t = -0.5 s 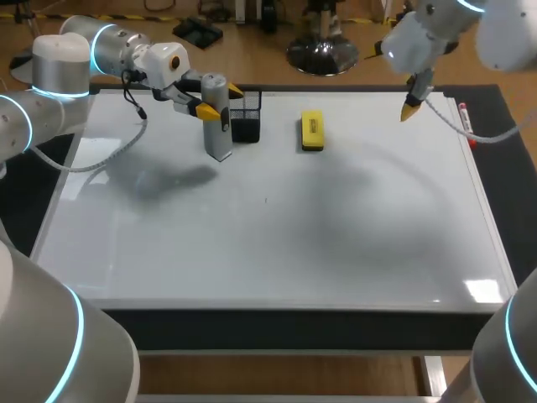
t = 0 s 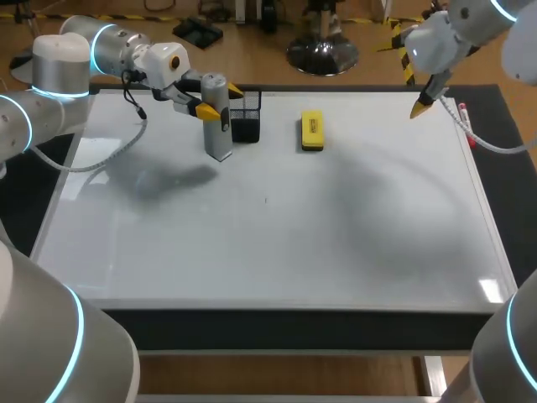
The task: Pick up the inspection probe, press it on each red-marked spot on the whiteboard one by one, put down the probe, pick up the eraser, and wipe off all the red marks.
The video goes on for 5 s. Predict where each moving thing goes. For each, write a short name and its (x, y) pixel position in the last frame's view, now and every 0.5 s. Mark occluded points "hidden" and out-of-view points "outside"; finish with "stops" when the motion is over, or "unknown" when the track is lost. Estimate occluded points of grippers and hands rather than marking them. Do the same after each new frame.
gray cylindrical inspection probe: (217, 117) (216, 103) (214, 89) (221, 73) (227, 57) (240, 55) (242, 59) (242, 65) (243, 71) (243, 78) (243, 85)
robot's left gripper: (228, 102) (228, 100) (224, 71) (234, 45) (239, 39) (252, 36) (253, 39) (255, 44) (254, 51) (255, 59) (252, 66)

